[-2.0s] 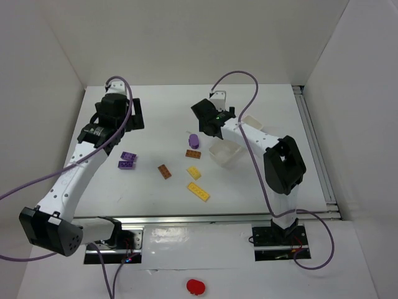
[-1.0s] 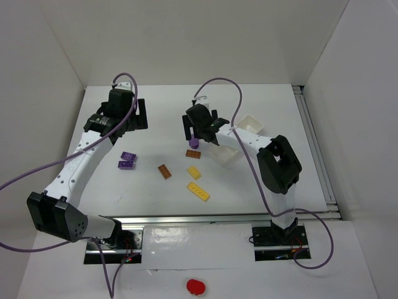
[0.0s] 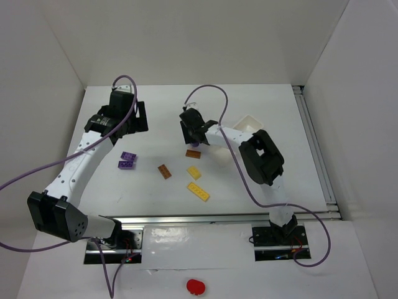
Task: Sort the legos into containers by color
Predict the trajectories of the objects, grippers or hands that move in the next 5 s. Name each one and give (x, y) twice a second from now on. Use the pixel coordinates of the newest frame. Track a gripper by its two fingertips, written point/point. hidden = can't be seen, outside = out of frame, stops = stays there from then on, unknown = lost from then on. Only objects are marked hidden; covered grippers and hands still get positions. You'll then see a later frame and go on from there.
rounded purple lego: (195, 140) hidden hidden hidden hidden (252, 127) (253, 127) hidden hidden (253, 127) (253, 127)
brown lego plate: (193, 154) (193, 154) (193, 154) (193, 154) (193, 154) (193, 153) (193, 151) hidden (236, 140) hidden (237, 140)
robot's left gripper: (120, 127)/(143, 125) (128, 131)/(149, 129) (130, 133)/(151, 132) (125, 133)/(146, 130) (121, 132)/(143, 128) stops
robot's right gripper: (189, 139)/(197, 136) (242, 110)/(252, 112) (243, 116)/(260, 120) (193, 140)/(209, 135) (189, 165)/(201, 156) (188, 154)/(200, 147) (191, 150)/(196, 147) (225, 120)/(232, 119) (236, 127)/(249, 127) (205, 133)/(219, 130) (188, 177)/(201, 168)

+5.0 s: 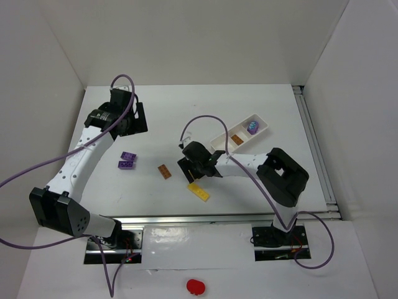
brown lego plate: (164, 171) (164, 171) (164, 171) (164, 171) (164, 171) hidden hidden hidden (237, 138) (237, 138) hidden
short yellow lego: (194, 173) hidden hidden hidden (228, 146) stops
robot's right gripper: (189, 177)/(201, 169) (197, 162)/(203, 159) (220, 139)/(227, 137) (209, 142)/(223, 138) (165, 181)/(178, 169) (162, 174)/(168, 170) (192, 140)/(198, 137) (233, 130)/(240, 129) (232, 133)/(246, 131) (219, 129)/(237, 128) (201, 141)/(217, 139)

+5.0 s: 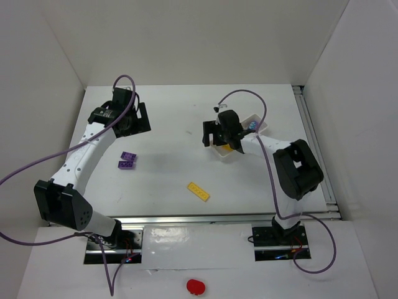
rounded purple lego: (253, 126) (238, 129) (221, 132) stops
brown lego plate: hidden (222, 132) hidden (204, 136) (204, 136) (204, 136) (204, 136) (204, 136) (204, 136) hidden hidden
short yellow lego: (228, 146) hidden (188, 146) (188, 145) hidden hidden hidden hidden hidden (188, 145) (188, 145)
long yellow lego plate: (198, 191) (198, 191) (198, 191) (198, 191) hidden hidden hidden (178, 145) stops
white three-compartment tray: (239, 137) (221, 136) (203, 139) stops
robot's left gripper: (124, 134)/(146, 129) (119, 133)/(141, 128) (105, 141)/(126, 133) (115, 157)/(134, 147) (118, 155)/(136, 146) (117, 155)/(136, 145) (116, 159)/(132, 148) (120, 168)/(135, 155) (122, 168)/(134, 157) (125, 171)/(132, 163) (129, 167)/(142, 155)
robot's right gripper: (203, 141)/(219, 138) (175, 149)/(190, 143) (158, 150)/(172, 143) (184, 162)/(200, 154) (196, 196)/(209, 186) (198, 187)/(203, 182) (176, 143)/(183, 140) (176, 139)/(182, 136) (170, 142)/(186, 135) (176, 130)/(193, 123) (182, 136)/(199, 130)

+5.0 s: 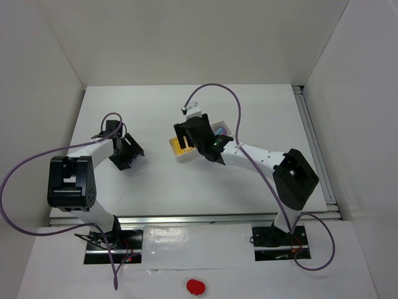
purple lego brick: (126, 163) (124, 161) (122, 162) (122, 162) (122, 163) (142, 149) (199, 122) (220, 130) stops
robot's left gripper: (129, 167)/(142, 155) (117, 169)/(130, 156) (114, 169)/(125, 158) (117, 172)/(129, 160) (119, 168)/(126, 161) (136, 155)/(142, 151) (202, 123)/(208, 121) (216, 130)/(221, 129) (216, 132)/(228, 129) (133, 127)/(149, 116) (118, 159)/(131, 147)
robot's right gripper: (182, 136)/(199, 130) (183, 139)/(201, 132) (184, 140)/(201, 134) (185, 140)/(202, 133) (186, 142)/(203, 135) (205, 131)/(223, 128) (252, 123)/(270, 130) (257, 131)/(275, 139) (257, 132)/(274, 140) (254, 133)/(272, 141) (252, 133)/(269, 141)

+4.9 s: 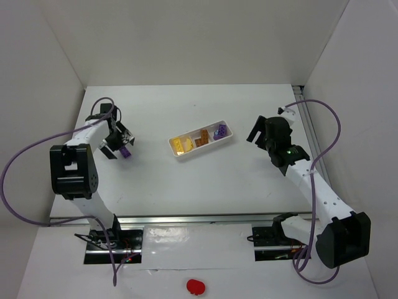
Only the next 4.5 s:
purple lego brick: (125, 152) (126, 151) (189, 118) (210, 127) (214, 129) stops
robot's left gripper: (117, 157)/(131, 145) (124, 154)/(129, 150) (189, 117)/(195, 116) (208, 128)/(214, 129) (212, 128)/(219, 129) (209, 129)/(223, 130) (210, 126)/(225, 126) (213, 124)/(222, 124) (175, 117)/(185, 116) (106, 126)/(126, 117)
robot's right gripper: (252, 133)/(269, 141) (250, 134)/(267, 142) (253, 133)/(271, 141) (255, 132)/(273, 141) (256, 133)/(273, 141) (255, 133)/(273, 141) (254, 133)/(272, 141) (254, 134)/(271, 142) (258, 134)/(277, 143) (272, 134)/(291, 147)

